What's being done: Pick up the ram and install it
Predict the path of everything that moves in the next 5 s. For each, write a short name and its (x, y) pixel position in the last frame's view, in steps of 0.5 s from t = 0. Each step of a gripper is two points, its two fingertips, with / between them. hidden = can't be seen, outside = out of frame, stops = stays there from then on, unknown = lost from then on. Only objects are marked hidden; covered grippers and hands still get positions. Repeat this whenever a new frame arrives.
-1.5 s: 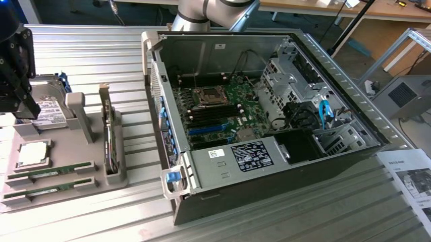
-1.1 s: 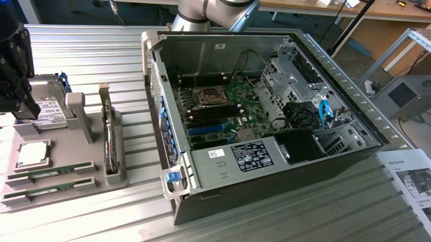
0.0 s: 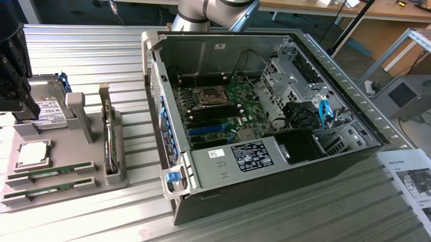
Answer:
gripper: (33, 118)/(33, 119) (33, 118)/(33, 119) (33, 118)/(33, 119) (33, 118)/(33, 119) (33, 118)/(33, 119) (33, 118)/(33, 119) (34, 119)/(34, 119) (35, 121)/(35, 122) (37, 125)/(37, 125) (38, 129)/(38, 130) (40, 132)/(40, 133)

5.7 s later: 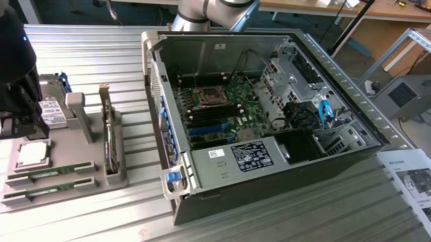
gripper: (42, 136)/(42, 137) (44, 140)/(44, 140) (47, 143)/(47, 144) (48, 145)/(48, 146) (49, 147)/(49, 147) (50, 148)/(50, 148) (50, 148)/(50, 148) (51, 148)/(51, 148) (51, 147)/(51, 148) (50, 149)/(50, 149) (50, 152)/(50, 153)

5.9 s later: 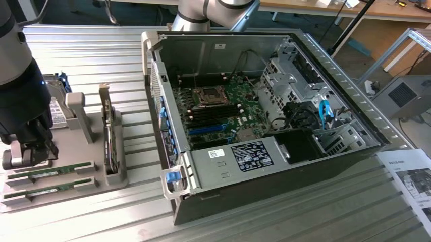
gripper: (52, 158)/(52, 159) (53, 161)/(53, 162) (54, 163)/(54, 164) (54, 164)/(54, 165) (55, 164)/(54, 165) (55, 166)/(55, 166) (56, 167)/(56, 168) stops

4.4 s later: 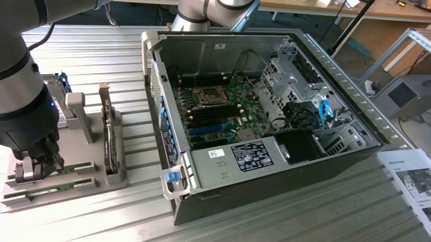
gripper: (58, 170)/(58, 170) (58, 170)/(58, 170) (59, 171)/(59, 171) (59, 171)/(59, 172) (59, 172)/(59, 172) (59, 172)/(59, 172) (59, 172)/(59, 172) (60, 168)/(59, 176) (60, 169)/(60, 177) (61, 171)/(61, 179) (62, 173)/(62, 181)

